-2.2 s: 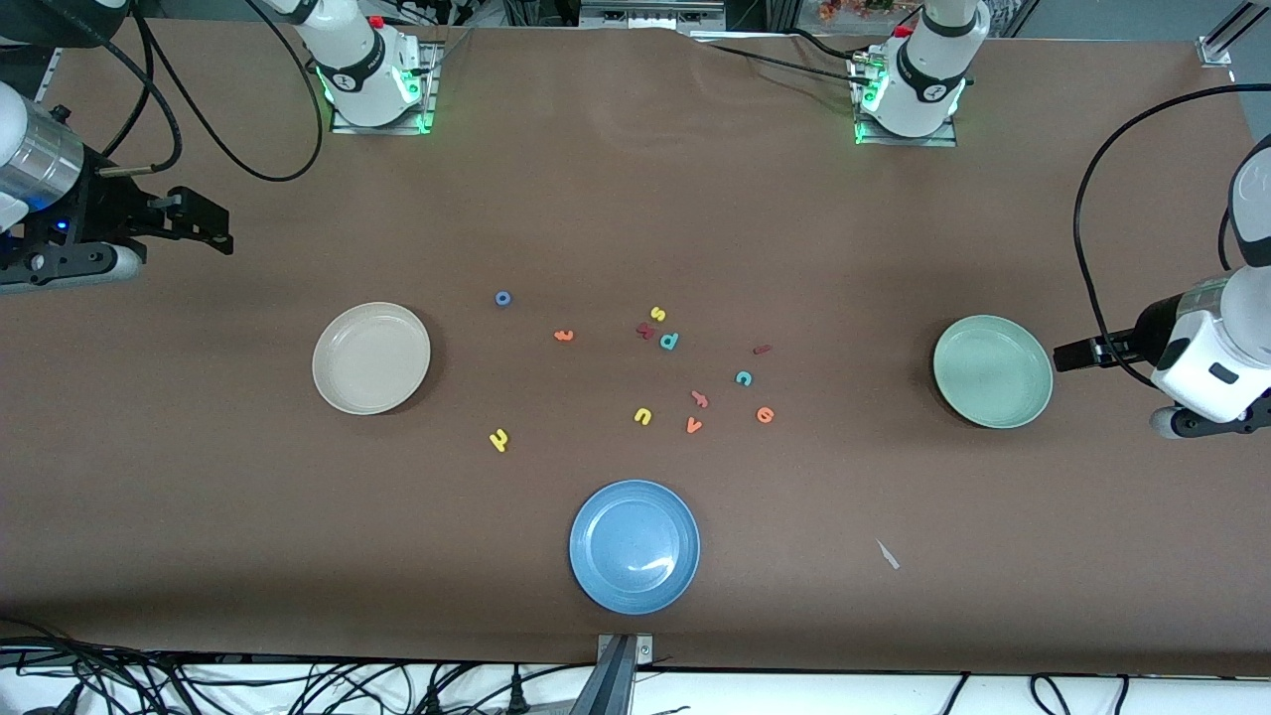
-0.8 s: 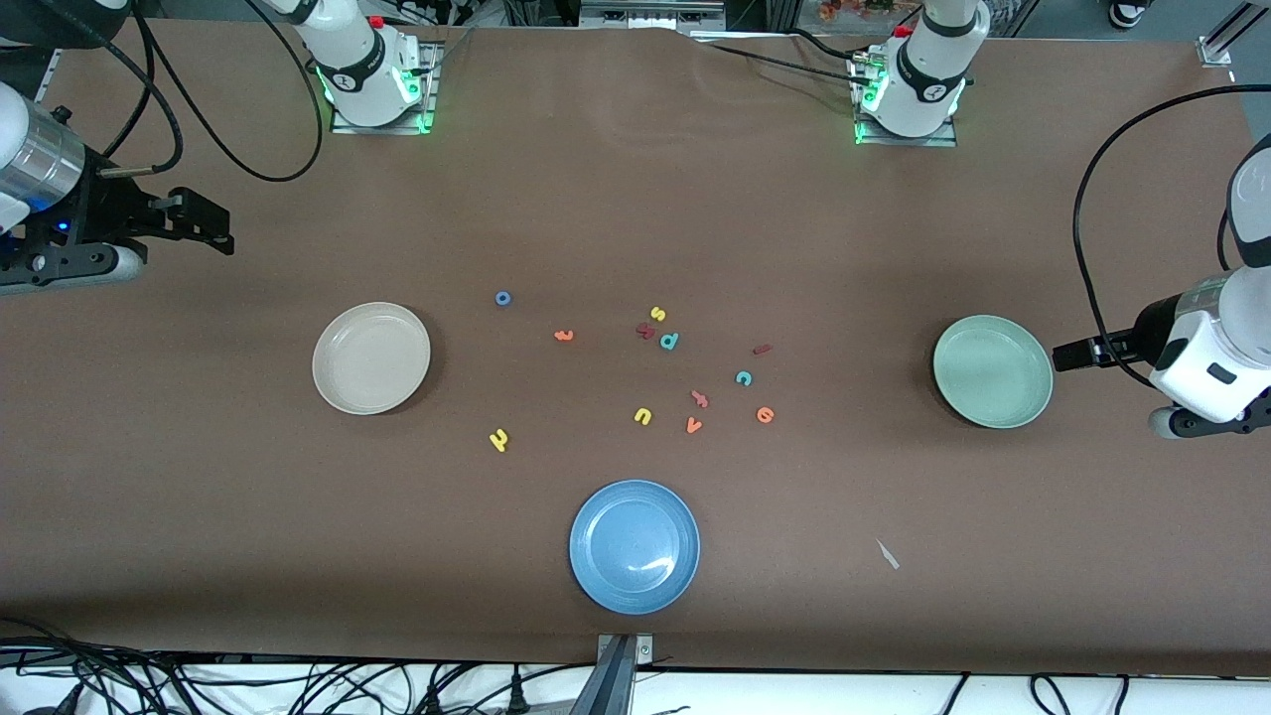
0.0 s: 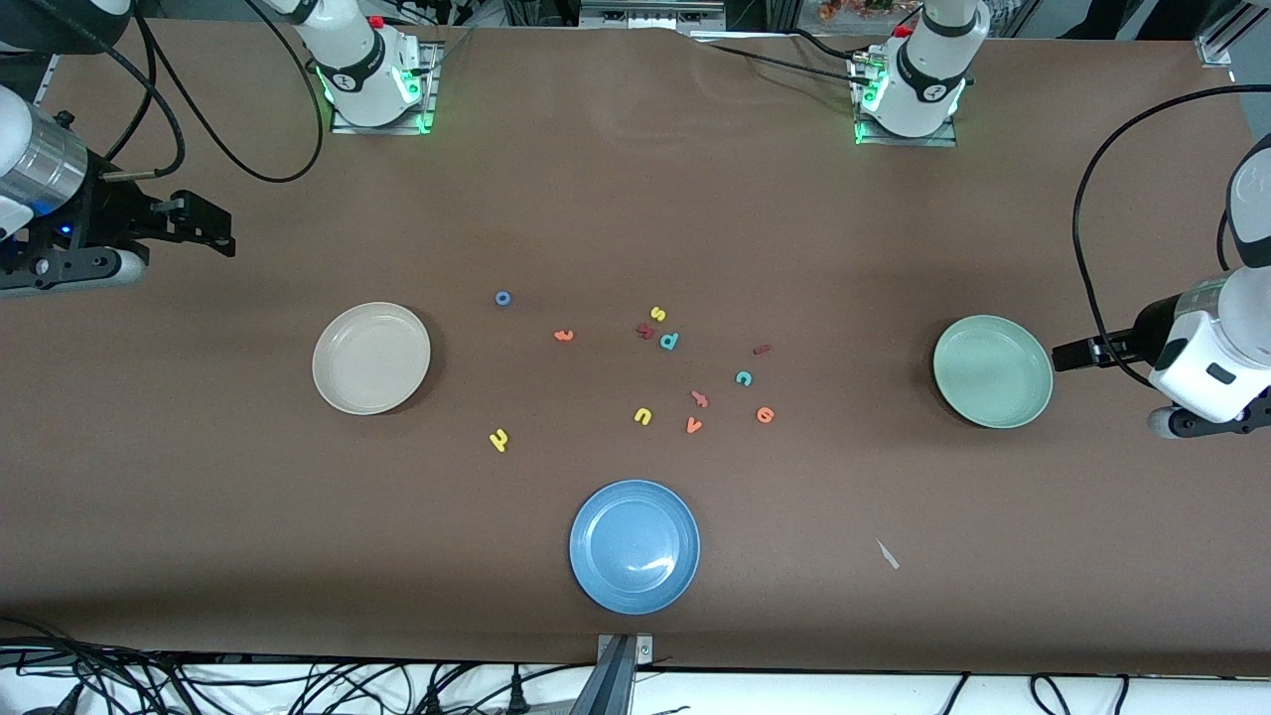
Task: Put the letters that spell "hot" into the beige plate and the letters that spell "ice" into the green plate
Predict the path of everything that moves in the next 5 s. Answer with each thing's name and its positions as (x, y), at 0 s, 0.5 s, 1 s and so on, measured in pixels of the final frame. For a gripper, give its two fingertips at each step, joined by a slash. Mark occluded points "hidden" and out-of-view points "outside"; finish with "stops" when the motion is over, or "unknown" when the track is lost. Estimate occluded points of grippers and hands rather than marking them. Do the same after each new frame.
robot's right gripper: (152, 258)/(230, 250) (153, 260)/(231, 252) (154, 260)/(231, 252) (154, 260)/(231, 252) (156, 262)/(234, 253) (172, 273)/(247, 263) (174, 275)/(248, 265) (162, 278)/(238, 269) stops

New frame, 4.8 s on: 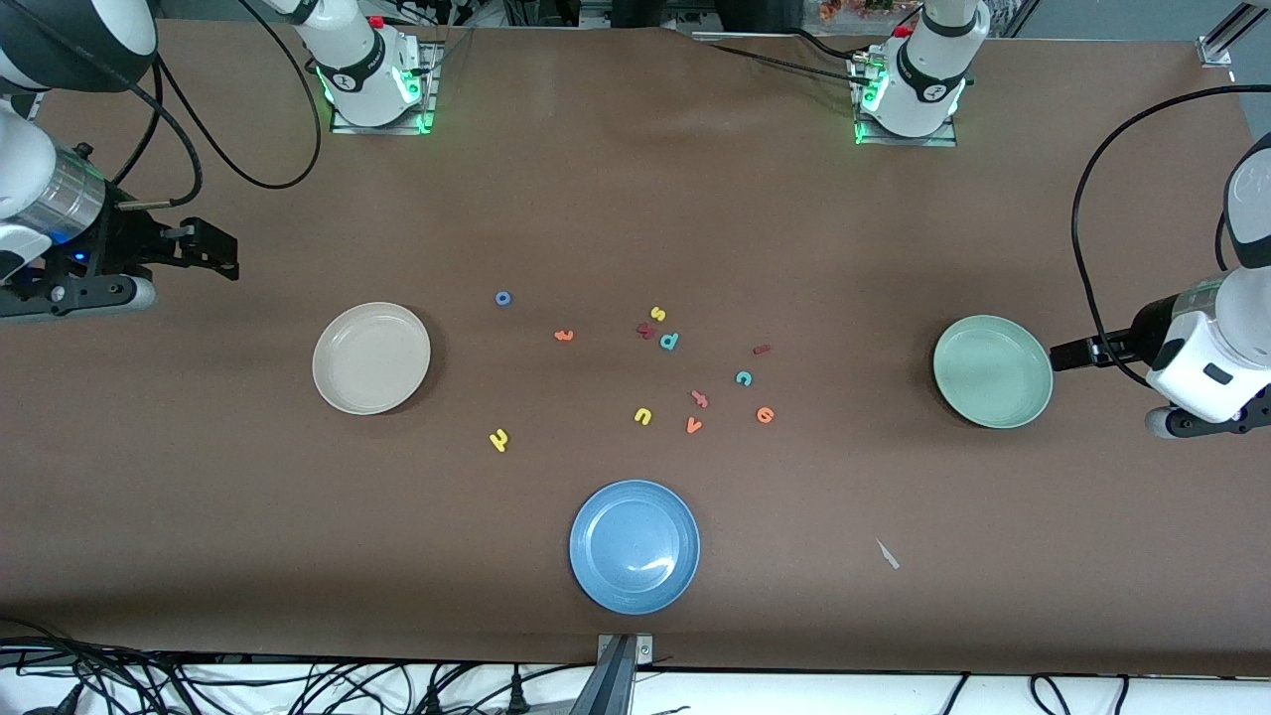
robot's left gripper: (1055, 361)/(1129, 349) (1024, 361)/(1097, 348) (911, 372)/(975, 355) (818, 378)/(873, 362) (777, 364)/(827, 350) (761, 360)/(806, 350) (755, 358)/(794, 356) (753, 356)/(793, 359) (746, 351)/(778, 355) (754, 354)/(780, 357) (762, 356)/(772, 357)
robot's right gripper: (154, 280)/(233, 273) (194, 290)/(269, 279) (311, 313)/(380, 300) (396, 325)/(459, 317) (443, 316)/(497, 310) (461, 297)/(511, 294) (475, 290)/(524, 288) (480, 294)/(524, 292) (487, 296)/(521, 295) (495, 297)/(515, 296) (496, 297)/(509, 296)

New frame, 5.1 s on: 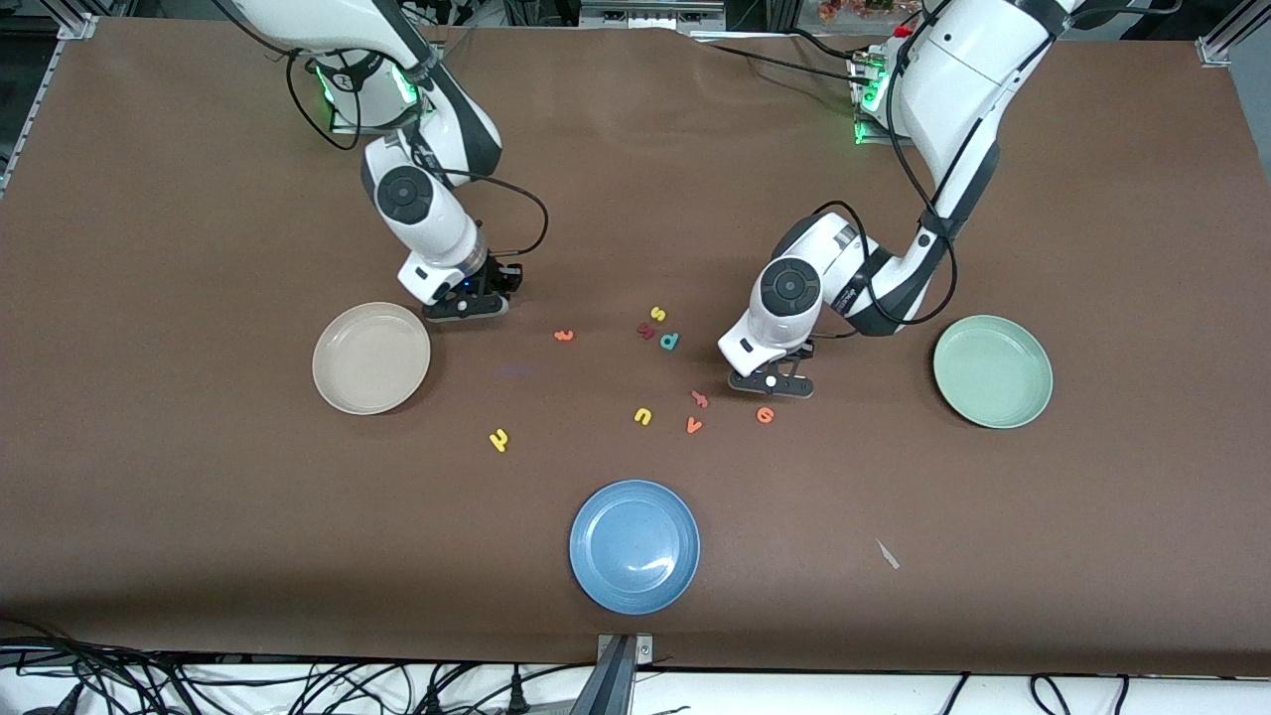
yellow letter h: (498, 439) (498, 439) (498, 439) (498, 439) (498, 439) (498, 439) (498, 439) (497, 440) (494, 442) (491, 453) (485, 494)
robot's left gripper: (764, 356)/(771, 357) (768, 357)/(771, 358) (809, 358)/(813, 358) (929, 363)/(933, 364) (1005, 377)/(1009, 377) (979, 382)/(1002, 385) (917, 397)/(970, 389) (833, 409)/(871, 372) (761, 420)/(788, 378) (763, 436)/(783, 399) (754, 440)/(772, 404)
robot's right gripper: (491, 297)/(505, 296) (396, 317)/(411, 313) (360, 327)/(376, 322) (343, 332)/(386, 321) (420, 353)/(469, 343) (450, 411)/(498, 403) (468, 432)/(513, 425) (471, 435)/(507, 430) (475, 436)/(502, 432) (479, 436)/(501, 433) (481, 438)/(492, 436)

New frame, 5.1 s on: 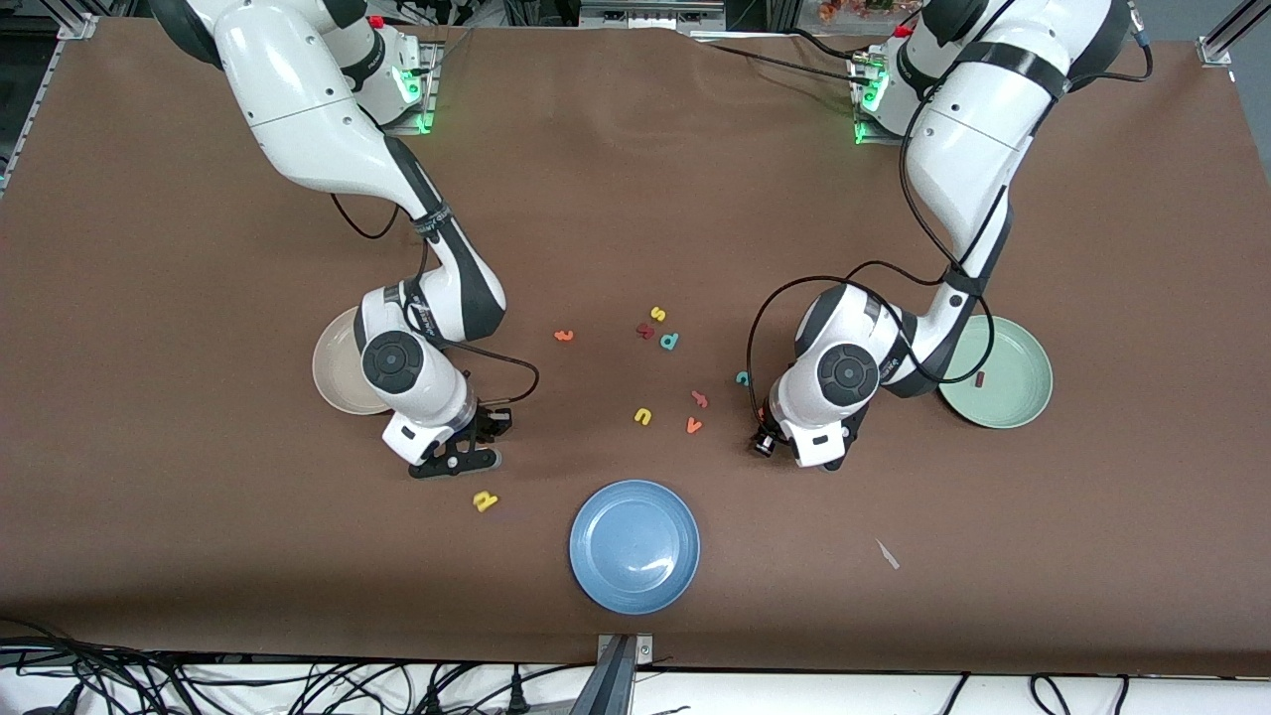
yellow letter h: (485, 500) (481, 513) (481, 514) hidden hidden hidden hidden hidden hidden hidden (381, 389)
orange letter e: hidden (759, 421) (789, 417) (885, 381) (975, 348) hidden hidden hidden hidden hidden (963, 346)
robot's left gripper: (754, 439)/(771, 407) (759, 432)/(765, 420) (792, 423)/(799, 413) (906, 384)/(919, 377) (969, 354)/(983, 351) (958, 353)/(982, 347) (907, 359)/(959, 344) (804, 382)/(849, 354) (746, 402)/(780, 366) (738, 401)/(765, 370) (733, 392)/(753, 369)
robot's right gripper: (480, 438)/(489, 437) (476, 440)/(492, 438) (466, 472)/(503, 465) (448, 521)/(484, 511) (460, 526)/(495, 516) (464, 524)/(498, 513) (468, 524)/(493, 516) (472, 523)/(488, 519) (472, 522)/(486, 518) (430, 467)/(445, 463) (385, 401)/(400, 397)

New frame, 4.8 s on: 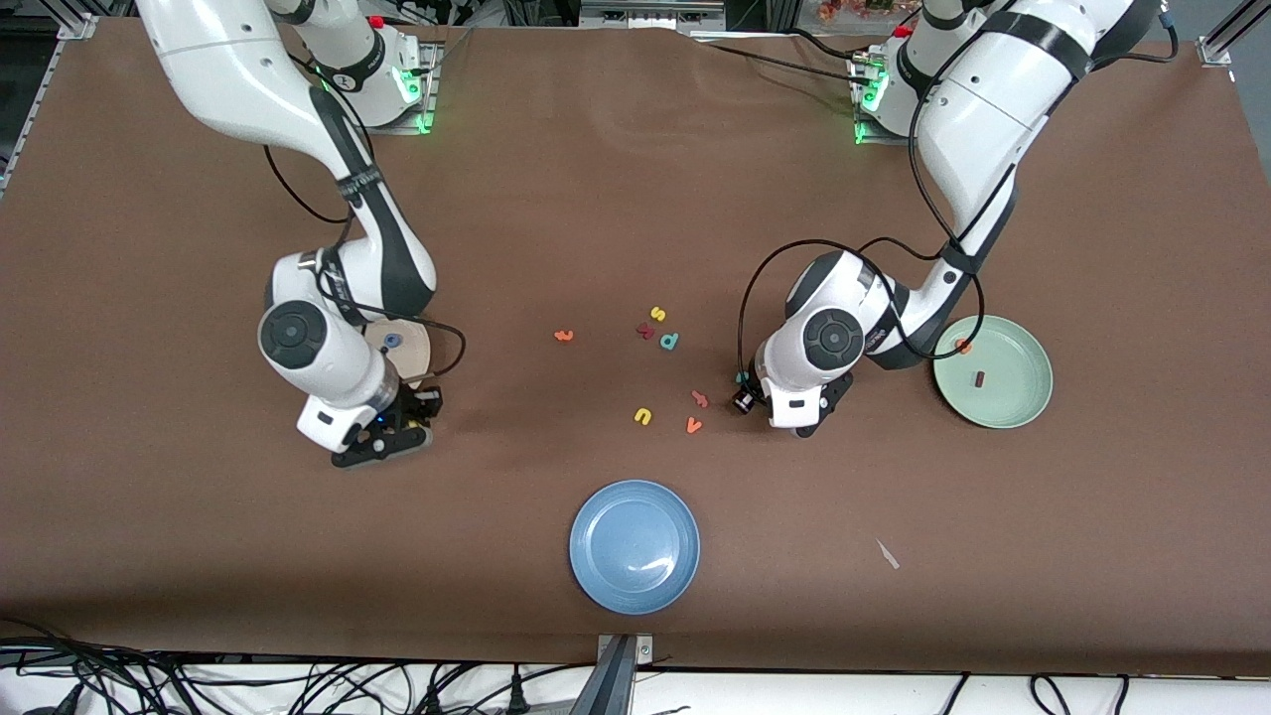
orange letter t: (564, 336) (564, 336) (564, 336) (564, 336) (564, 336) (564, 336) (564, 336) hidden hidden (383, 369) (383, 369)
teal letter c: (743, 377) hidden hidden hidden hidden hidden (904, 371) (985, 361) (1018, 358) (995, 363) (985, 365)
robot's left gripper: (736, 398)/(760, 369) (735, 389)/(750, 372) (740, 390)/(754, 375) (737, 389)/(750, 373) (738, 385)/(745, 377) (770, 400)/(777, 391) (906, 376)/(917, 370) (1020, 354)/(1032, 352) (1015, 357)/(1026, 356) (1025, 370)/(1064, 363) (1063, 361)/(1129, 352)
robot's right gripper: (409, 427)/(424, 423) (363, 376)/(385, 371) (382, 362)/(430, 355) (485, 332)/(533, 336) (537, 324)/(582, 334) (542, 327)/(584, 337) (549, 331)/(580, 338) (556, 334)/(572, 338) (486, 350)/(505, 353) (365, 347)/(388, 346) (326, 348)/(382, 343)

